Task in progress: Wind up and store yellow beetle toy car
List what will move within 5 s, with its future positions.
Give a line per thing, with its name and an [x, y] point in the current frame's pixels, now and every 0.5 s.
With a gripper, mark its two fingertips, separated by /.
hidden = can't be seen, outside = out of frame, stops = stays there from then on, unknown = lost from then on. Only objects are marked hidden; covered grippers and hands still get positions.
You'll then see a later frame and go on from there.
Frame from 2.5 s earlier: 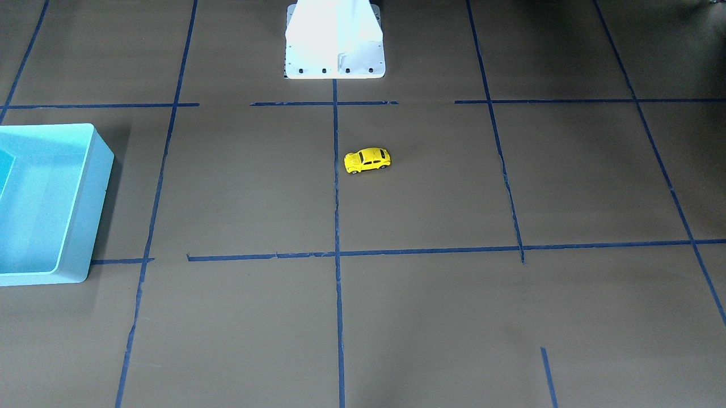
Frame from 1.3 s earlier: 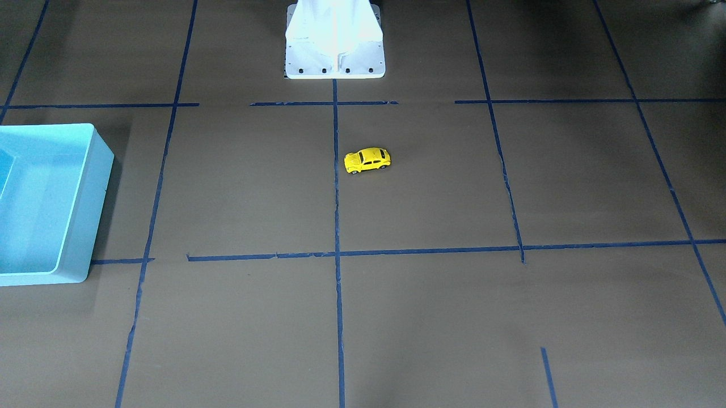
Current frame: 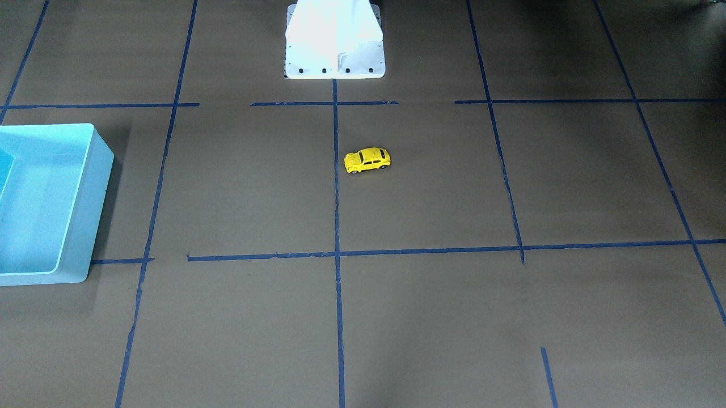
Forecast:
robot's left gripper: outside/[708, 111] [711, 121]/[659, 103] [663, 138]/[616, 107] [587, 135]/[557, 96] [464, 123]/[461, 87] [419, 147]/[418, 112] [393, 167]/[388, 133] [373, 160]/[368, 127] [373, 164]/[367, 132] [370, 175]/[362, 144] [366, 178]/[358, 147]

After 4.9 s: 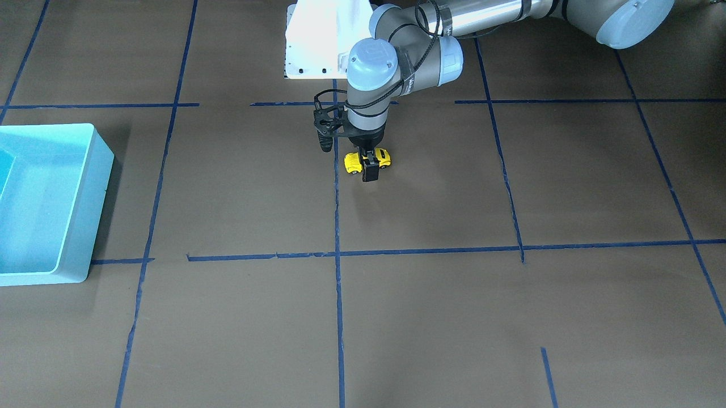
yellow beetle toy car: [368, 160] [368, 160] [368, 160] [368, 160] [370, 162] [369, 165] [360, 169] [352, 175] [351, 176] [363, 177] [386, 178]
robot's left gripper: [367, 178]/[359, 147] [361, 173]/[353, 142] [360, 172]/[352, 141] [359, 174]/[353, 149] [360, 174]/[356, 157] [359, 177]/[356, 160] [348, 178]/[346, 161] [339, 183]/[338, 166] [338, 185]/[337, 168] [347, 184]/[346, 167] [371, 188]/[370, 170]

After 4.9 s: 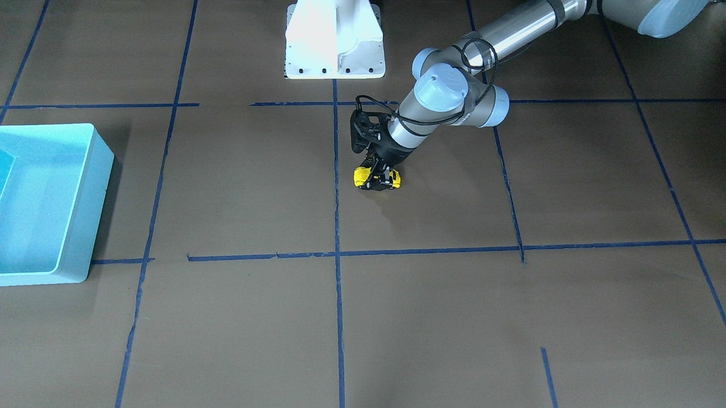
yellow beetle toy car: [378, 178] [415, 176] [386, 173] [321, 169] [218, 163] [143, 159] stops
robot's left gripper: [364, 187]/[363, 169] [398, 189]/[397, 171] [441, 184]/[436, 159] [474, 186]/[465, 154] [499, 181]/[483, 147] [530, 176]/[509, 141] [554, 170]/[527, 139] [624, 167]/[585, 148] [704, 164]/[655, 158] outside/[696, 147] outside
robot's right gripper: outside outside outside outside outside outside outside outside outside outside [93, 125]/[55, 158]

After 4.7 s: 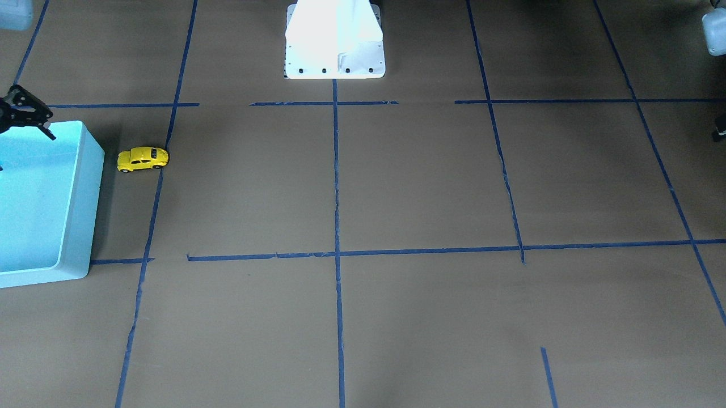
yellow beetle toy car: [143, 159] [143, 159] [143, 159] [143, 159] [143, 159] [143, 159] [143, 159] [143, 159] [117, 145] [90, 129] [55, 141]
robot's left gripper: outside/[715, 138] outside outside stops
robot's right gripper: [46, 139]/outside [112, 121]/[85, 156] [140, 129]/[136, 166] [154, 129]/[161, 163] [143, 130]/[153, 162] [136, 133]/[145, 165] [138, 139]/[146, 171] [137, 140]/[144, 172] [139, 149]/[143, 167] [116, 132]/[118, 149] [36, 121]/[30, 140]

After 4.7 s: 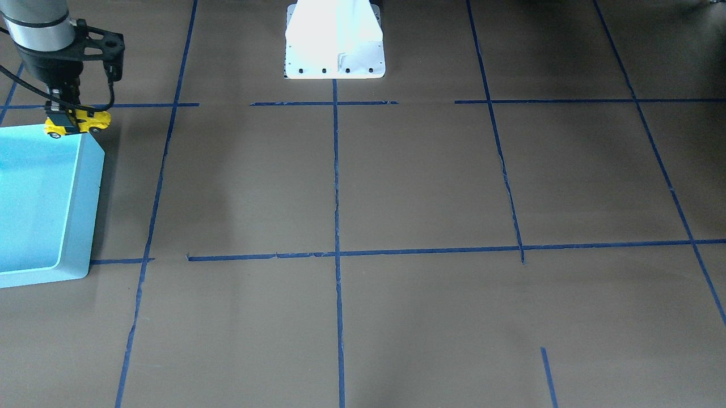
yellow beetle toy car: [77, 122] [38, 156] [15, 184] [25, 199] [33, 206] stops
robot's right gripper: [80, 114]/[79, 132] [14, 139]/[6, 158] [10, 174]/outside [26, 188]/[16, 207] [31, 196]/[22, 214] [39, 180]/[23, 214] outside outside outside outside outside

